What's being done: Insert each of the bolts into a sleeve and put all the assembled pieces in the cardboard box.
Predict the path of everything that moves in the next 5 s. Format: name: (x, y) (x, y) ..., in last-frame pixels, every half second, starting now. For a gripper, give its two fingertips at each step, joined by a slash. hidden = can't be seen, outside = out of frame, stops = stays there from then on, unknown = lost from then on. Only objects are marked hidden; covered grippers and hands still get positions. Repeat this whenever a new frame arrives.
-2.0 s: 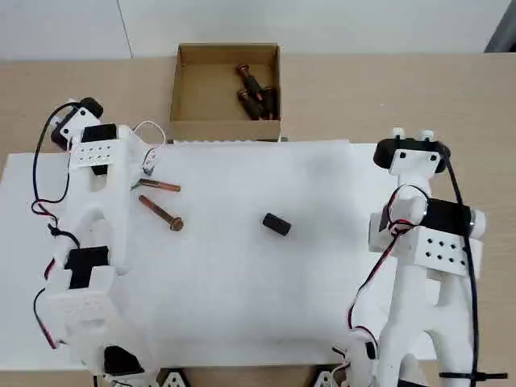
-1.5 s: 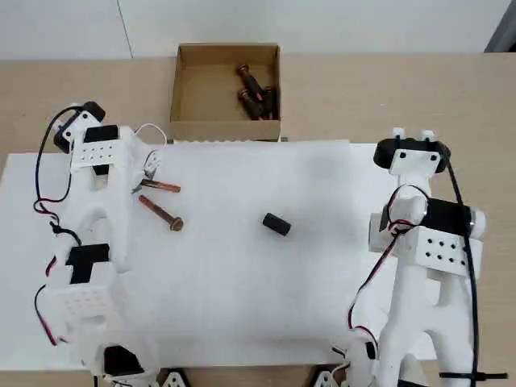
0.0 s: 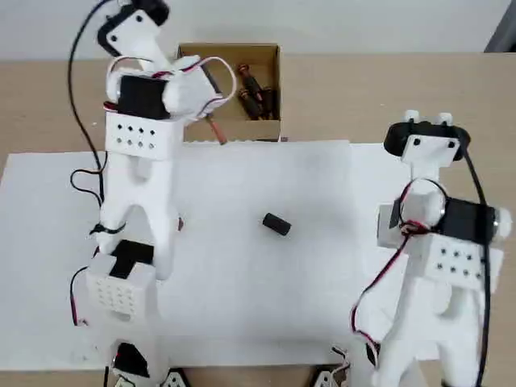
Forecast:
copper-coloured bolt: (211, 123) (201, 150) (182, 191) (181, 212) (192, 219) (198, 217) (202, 210) (209, 211) (224, 228) (233, 242) (235, 244)
black sleeve: hidden (401, 231) (394, 234) hidden (262, 224) (250, 231) (235, 237) (231, 239) (234, 240) stops
left gripper: (198, 114)/(206, 108) (188, 130)/(197, 126) (167, 167)/(181, 163) (166, 191)/(181, 186) (175, 201)/(192, 197) (178, 201)/(198, 195) (179, 195)/(199, 189) (188, 197)/(209, 191) (206, 215)/(226, 212) (214, 222)/(237, 232) (206, 215)/(240, 230)
right gripper: (390, 223)/(406, 225) (390, 233)/(409, 234) (384, 229)/(405, 230) (334, 217)/(355, 213) (276, 226)/(296, 217) (242, 239)/(260, 227) (227, 245)/(245, 232) stops

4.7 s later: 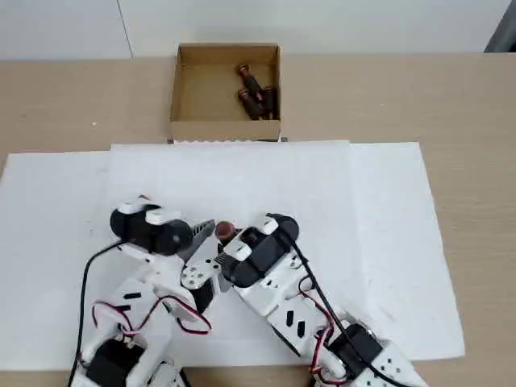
copper-coloured bolt: (235, 244) (235, 244) (258, 233) hidden hidden hidden hidden hidden (232, 106) (232, 106) hidden
black sleeve: (235, 242) (234, 242) (257, 232) hidden hidden hidden hidden hidden hidden (231, 105) hidden
left gripper: (214, 220)/(239, 237) (201, 211)/(240, 225) (173, 202)/(196, 209) (159, 203)/(167, 204) (162, 208)/(170, 209) (164, 213)/(173, 213) stops
right gripper: (226, 247)/(244, 233) (225, 247)/(243, 233) (247, 235)/(266, 224) (262, 199)/(282, 191) (264, 153)/(281, 146) (261, 112)/(276, 107) (240, 102)/(254, 94) (227, 112)/(240, 101) (225, 114)/(243, 100) (229, 120)/(249, 106) (237, 147)/(257, 134)

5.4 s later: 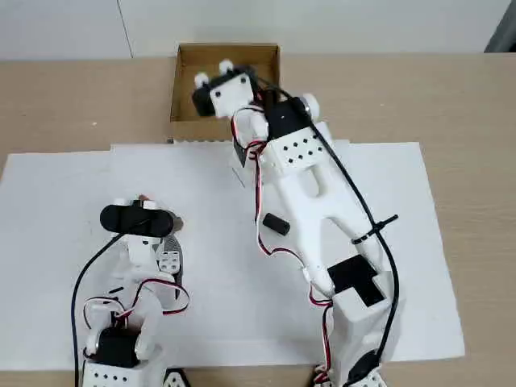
left gripper: (163, 213)/(172, 213) (163, 213)/(172, 213) (163, 213)/(172, 213) (163, 213)/(172, 213) (163, 213)/(172, 213) (163, 213)/(172, 213) (162, 217)/(171, 217) (156, 208)/(165, 209) (157, 198)/(164, 202) (148, 204)/(151, 214) (138, 204)/(140, 225)
right gripper: (245, 179)/(265, 166) (255, 209)/(274, 194) (265, 227)/(280, 208) (270, 229)/(280, 214) (272, 228)/(280, 215) (276, 213)/(286, 201) (302, 224)/(316, 215) (341, 240)/(357, 235) (358, 242)/(374, 238) stops

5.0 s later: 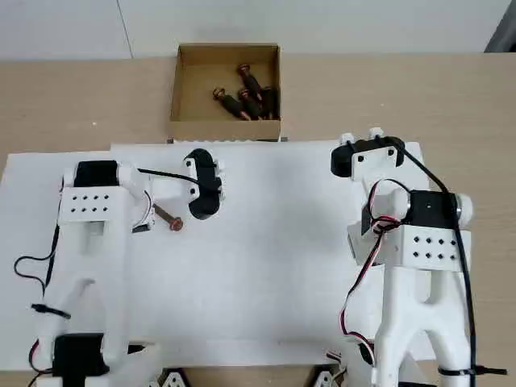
copper-coloured bolt: (161, 213) (161, 213) (161, 213) (161, 211) (159, 208) (161, 201) (185, 186) (220, 168) (238, 174) (228, 190) (206, 193)
black sleeve: hidden hidden hidden hidden hidden hidden hidden (378, 239) (381, 245) (385, 230) (354, 207)
left gripper: (138, 204)/(140, 225) (140, 203)/(143, 231) (153, 203)/(155, 231) (162, 204)/(163, 226) (164, 204)/(164, 218) (167, 197)/(167, 208) (191, 181)/(193, 190) (227, 159)/(233, 168) (241, 159)/(253, 167) (226, 170)/(241, 175) (199, 172)/(214, 174)
right gripper: (362, 241)/(378, 237) (362, 241)/(378, 237) (362, 241)/(378, 237) (362, 241)/(378, 237) (362, 241)/(378, 237) (362, 241)/(378, 237) (364, 243)/(381, 239) (368, 246)/(386, 242) (371, 248)/(391, 244) (373, 224)/(395, 223) (341, 200)/(364, 198)

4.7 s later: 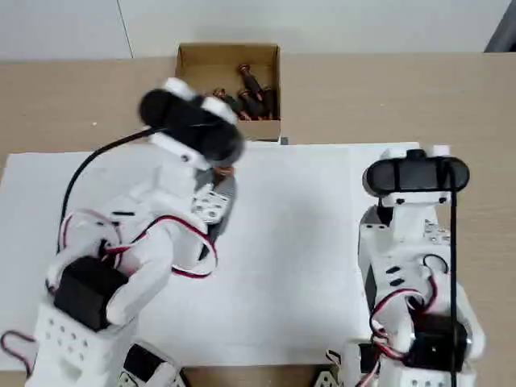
copper-coloured bolt: (219, 194) (197, 193) (185, 214) (189, 218) (199, 208) (202, 205) (203, 205) (205, 207) (210, 212) (221, 224) (231, 235)
black sleeve: (386, 216) (333, 201) (287, 211) hidden hidden hidden hidden hidden hidden hidden hidden
left gripper: (216, 173)/(231, 177) (188, 172)/(202, 171) (176, 196)/(194, 192) (173, 201)/(194, 197) (174, 195)/(195, 187) (177, 193)/(198, 185) (177, 194)/(198, 185) (181, 196)/(201, 188) (188, 201)/(208, 194) (200, 211)/(219, 206) (213, 221)/(231, 219)
right gripper: (373, 208)/(396, 208) (319, 194)/(343, 192) (276, 207)/(297, 200) (243, 221)/(263, 211) (224, 235)/(241, 222) (223, 236)/(240, 222) (222, 238)/(239, 224) stops

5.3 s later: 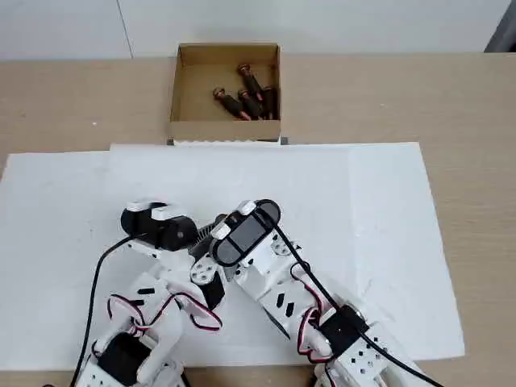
copper-coloured bolt: (233, 237) hidden hidden hidden (303, 205) hidden hidden hidden hidden (207, 112) (199, 114)
black sleeve: hidden hidden hidden hidden (302, 202) (288, 136) hidden hidden hidden (206, 111) (198, 114)
left gripper: (215, 223)/(233, 222) (217, 214)/(244, 237) (206, 205)/(239, 227) (195, 210)/(217, 223) (183, 215)/(194, 218) (181, 216)/(189, 218) stops
right gripper: (223, 240)/(240, 227) (226, 239)/(243, 225) (227, 238)/(244, 224) (254, 221)/(274, 212) (282, 203)/(305, 199) (281, 142)/(298, 137) (260, 109)/(274, 102) (241, 102)/(254, 94) (209, 119)/(220, 107) (207, 120)/(222, 104) (207, 117)/(226, 99)

